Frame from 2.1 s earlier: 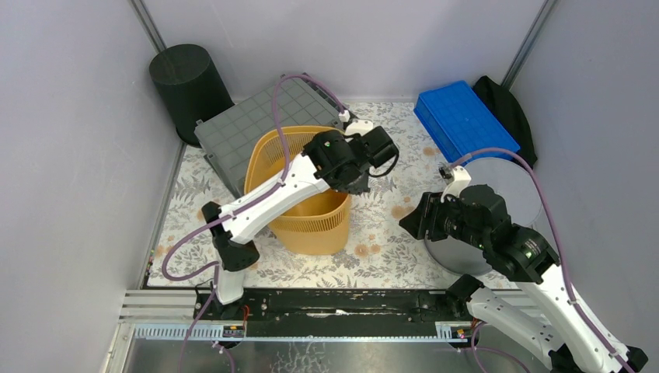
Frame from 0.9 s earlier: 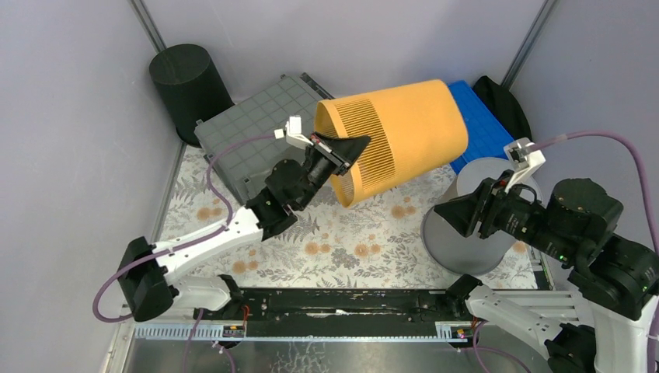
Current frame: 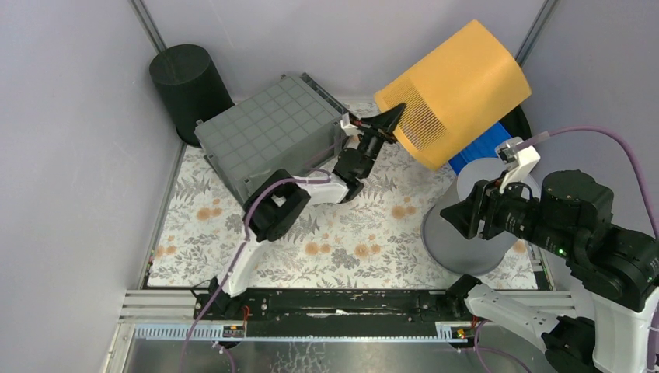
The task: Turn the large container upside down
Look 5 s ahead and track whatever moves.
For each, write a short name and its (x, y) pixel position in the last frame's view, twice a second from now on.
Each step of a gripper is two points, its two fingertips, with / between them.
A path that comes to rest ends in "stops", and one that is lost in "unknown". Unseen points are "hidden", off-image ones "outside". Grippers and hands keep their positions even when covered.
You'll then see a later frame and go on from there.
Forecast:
yellow plastic basket: (453, 95) (456, 107) (443, 124) (447, 130) (456, 131) (413, 162) (413, 165) (414, 165) (412, 164) (406, 161) (439, 126)
robot's left gripper: (399, 100)/(399, 100) (402, 113)/(402, 113) (390, 144)/(381, 136) (378, 182)/(368, 162) (367, 190)/(359, 168) (373, 177)/(371, 155) (363, 169)/(371, 147) (378, 162)/(391, 144) (389, 149)/(390, 148) (377, 144)/(377, 144) (399, 122)/(399, 122)
robot's right gripper: (439, 209)/(455, 202) (433, 209)/(450, 202) (426, 210)/(444, 204) (418, 213)/(436, 207) (403, 198)/(423, 194) (419, 153)/(441, 155) (415, 153)/(435, 155) (415, 157)/(435, 159) (417, 159)/(437, 160) (421, 150)/(441, 151) (431, 141)/(452, 141)

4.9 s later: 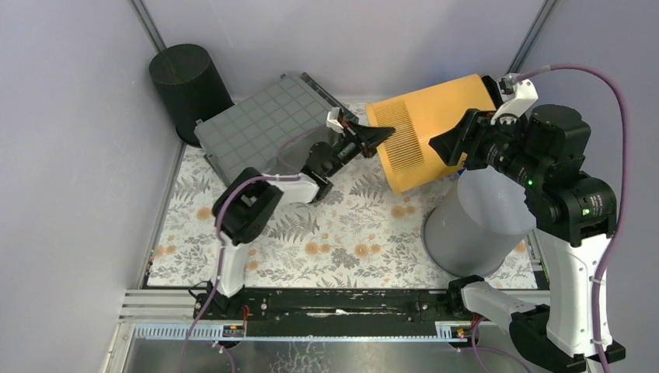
yellow plastic basket: (432, 130) (467, 109) (469, 114) (456, 125) (447, 137) (433, 145) (426, 147) (423, 141) (419, 125) stops
robot's left gripper: (392, 124)/(392, 124) (420, 97)/(420, 97) (413, 119)/(413, 119) (406, 142)/(404, 141) (407, 163)/(397, 150) (389, 182)/(385, 165) (368, 194)/(374, 174) (350, 200)/(362, 182) (346, 201)/(362, 186) (364, 205)/(383, 195) (395, 183)/(417, 175)
robot's right gripper: (431, 139)/(452, 138) (432, 143)/(453, 142) (431, 154)/(451, 154) (430, 159)/(450, 159) (423, 164)/(444, 165) (418, 168)/(438, 169) (414, 173)/(433, 174) (409, 179)/(427, 183) (391, 145)/(409, 149) (420, 183)/(440, 184) (421, 213)/(441, 216)

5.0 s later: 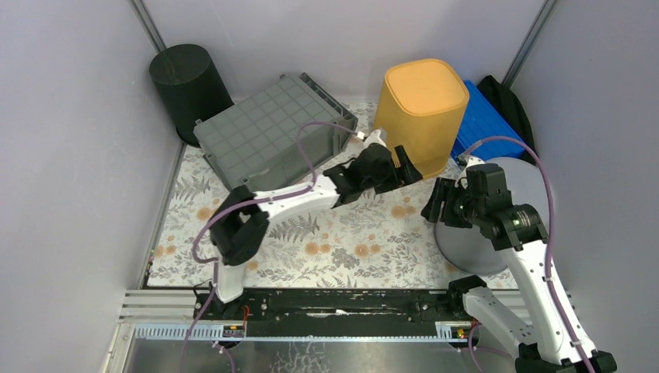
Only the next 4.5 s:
yellow plastic basket: (418, 121) (418, 121) (406, 96) stops
light grey round bin: (492, 216) (521, 214) (527, 214) (536, 216) (536, 216) stops
robot's left gripper: (397, 183)/(420, 175) (388, 176)/(410, 167) (377, 146)/(396, 136) (375, 142)/(396, 137) (277, 150)/(305, 144) (228, 182)/(257, 173) (227, 186)/(255, 179) (229, 187)/(257, 181) stops
robot's right gripper: (423, 212)/(443, 216) (439, 199)/(468, 211) (444, 186)/(474, 201) (449, 180)/(477, 196) (437, 174)/(464, 185) (425, 181)/(453, 185) (431, 186)/(459, 192) (444, 188)/(472, 197) (437, 187)/(465, 194) (437, 183)/(465, 189)

